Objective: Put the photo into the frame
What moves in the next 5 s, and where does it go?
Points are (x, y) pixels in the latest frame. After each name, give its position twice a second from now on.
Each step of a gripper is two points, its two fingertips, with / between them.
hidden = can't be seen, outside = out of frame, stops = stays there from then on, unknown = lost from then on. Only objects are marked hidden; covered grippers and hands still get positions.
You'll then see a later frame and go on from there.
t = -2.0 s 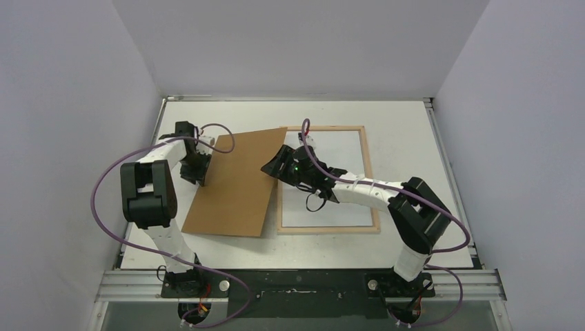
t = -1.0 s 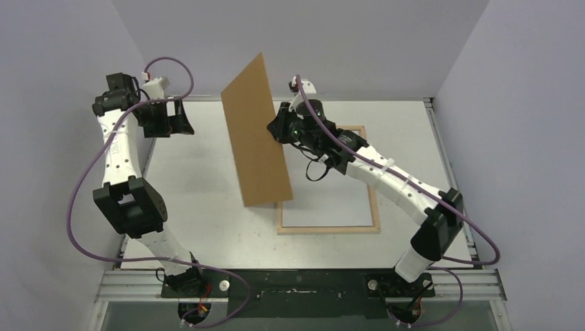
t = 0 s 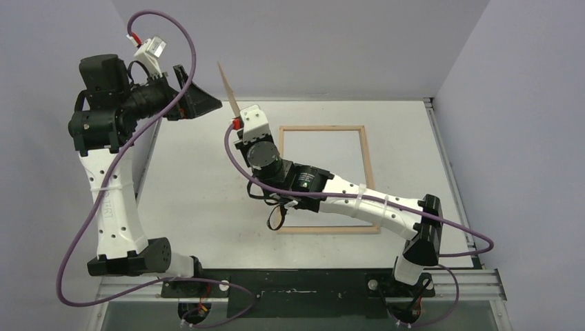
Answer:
brown backing board: (250, 144) (229, 171) hidden hidden hidden (197, 198) (198, 197) (198, 197) (202, 190) (206, 185) (213, 183)
robot's left gripper: (201, 104)/(220, 102) (189, 104)/(211, 98) (188, 119)/(204, 116) (204, 126)/(205, 126) (191, 131)/(197, 131) (159, 155)/(177, 155) (139, 216)/(158, 214) (147, 226)/(162, 223) (153, 212)/(167, 211) (163, 200)/(173, 199) (171, 193)/(183, 193)
robot's right gripper: (249, 134)/(252, 133) (218, 145)/(221, 144) (207, 148)/(211, 146) (191, 143)/(200, 140) (202, 164)/(226, 155) (221, 171)/(247, 163) (230, 183)/(254, 178) (228, 188)/(252, 184) stops

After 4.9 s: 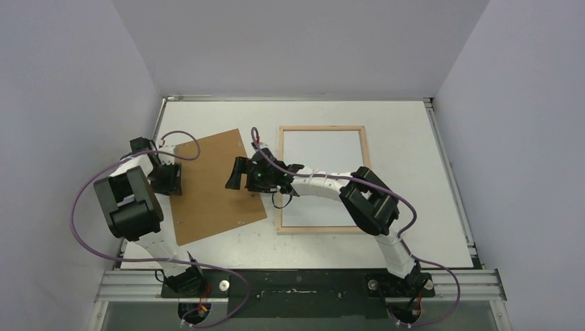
brown backing board: (213, 183) (215, 182) (216, 181) (218, 180) (228, 181) (235, 182) stops
robot's left gripper: (171, 193)/(181, 193) (152, 184)/(163, 184) (157, 196)/(166, 197) (165, 187)/(174, 189) (173, 181)/(181, 183) (185, 178)/(193, 179) (179, 183)/(187, 184) (178, 184)/(186, 185) (180, 182)/(188, 183) (184, 179)/(191, 179) (192, 177)/(196, 178)
robot's right gripper: (227, 186)/(249, 188) (232, 169)/(256, 169) (238, 176)/(263, 175) (237, 175)/(260, 177) (241, 180)/(265, 183) (227, 177)/(251, 180) (247, 185)/(272, 185) (255, 187)/(280, 187) stops

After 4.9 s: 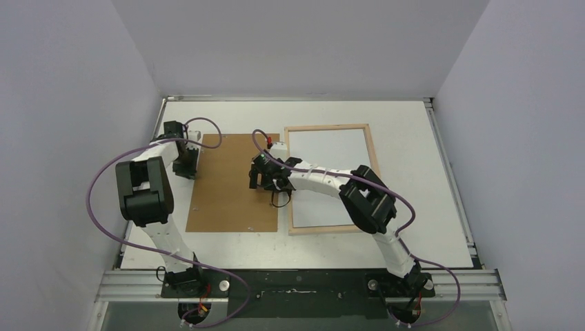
brown backing board: (237, 181) (237, 181) (237, 182) (242, 182) (247, 182) (257, 183) (269, 181) (271, 182) (271, 182) (271, 181) (269, 178)
robot's left gripper: (192, 177)/(195, 178) (196, 178)/(196, 178) (196, 178)/(197, 178) (196, 178)/(197, 178) (208, 176)/(208, 176) (218, 177)/(219, 177) (227, 182)/(228, 182) stops
robot's right gripper: (254, 185)/(278, 187) (254, 184)/(278, 187) (253, 184)/(277, 188) (251, 176)/(275, 181) (262, 184)/(285, 189) (276, 184)/(299, 190) (291, 174)/(313, 181) (298, 167)/(319, 174) (295, 171)/(315, 177) (294, 170)/(313, 178) (295, 173)/(310, 180)

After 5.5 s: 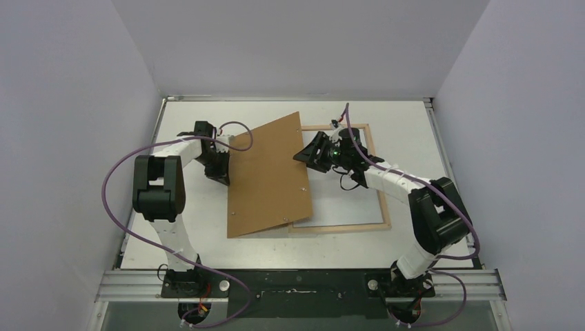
brown backing board: (268, 175) (299, 156) (336, 136) (368, 125) (370, 131) (367, 133) (364, 135) (347, 140) (333, 145) (315, 158) (290, 166)
wooden picture frame: (333, 177) (333, 177) (333, 177) (333, 177) (333, 177) (332, 177) (326, 177) (303, 177) (287, 177) (281, 177) (281, 177)
robot's left gripper: (229, 184)/(230, 184) (230, 184)/(231, 184) (228, 157)/(235, 157) (269, 166)/(276, 166) (285, 173)/(292, 174) (285, 173)/(290, 174) (281, 171)/(284, 172) (258, 167)/(261, 167) (242, 170)/(245, 169) (234, 173)/(238, 172) (217, 162)/(222, 160)
robot's right gripper: (294, 158)/(301, 163) (285, 167)/(286, 168) (334, 138)/(335, 139) (391, 125)/(392, 127) (393, 132)/(394, 133) (391, 132)/(392, 134) (391, 134)/(391, 135) (374, 138)/(374, 140) (359, 141)/(360, 143) (339, 151)/(340, 152) (309, 159)/(310, 160)

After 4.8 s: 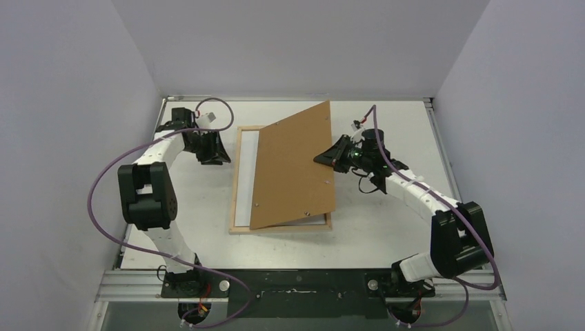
brown backing board: (292, 166) (283, 165) (278, 165) (278, 165) (278, 166) (277, 167) (277, 169) (279, 173) stops
robot's left gripper: (224, 163)/(230, 161) (219, 171)/(222, 169) (224, 174)/(226, 173) (229, 173)/(230, 173) (231, 174)/(233, 174) (234, 176)/(235, 176) stops
robot's right gripper: (315, 159)/(316, 160) (304, 155)/(305, 156) (299, 156)/(300, 156) (298, 156)/(299, 157) (299, 159)/(300, 160) (298, 160)/(299, 161) (298, 163)/(301, 164) (296, 168)/(318, 172) (303, 169)/(327, 168) (300, 163)/(320, 163) (262, 177)/(271, 176)

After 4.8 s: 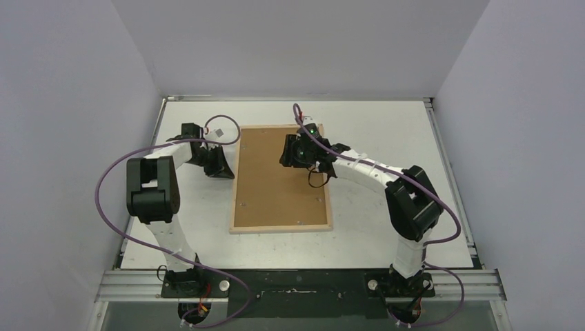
robot's left gripper: (234, 176)/(234, 176) (231, 193)/(232, 192) (227, 197)/(228, 197) (226, 201)/(228, 201) (229, 200)/(231, 200) stops
robot's right gripper: (281, 162)/(290, 162) (247, 199)/(258, 195) (244, 205)/(254, 200) (238, 206)/(247, 201) (234, 210)/(243, 205) (232, 212)/(240, 208) (231, 210)/(238, 207) (228, 210)/(236, 207) (236, 214)/(245, 209) (234, 214)/(243, 210) (230, 211)/(238, 207)

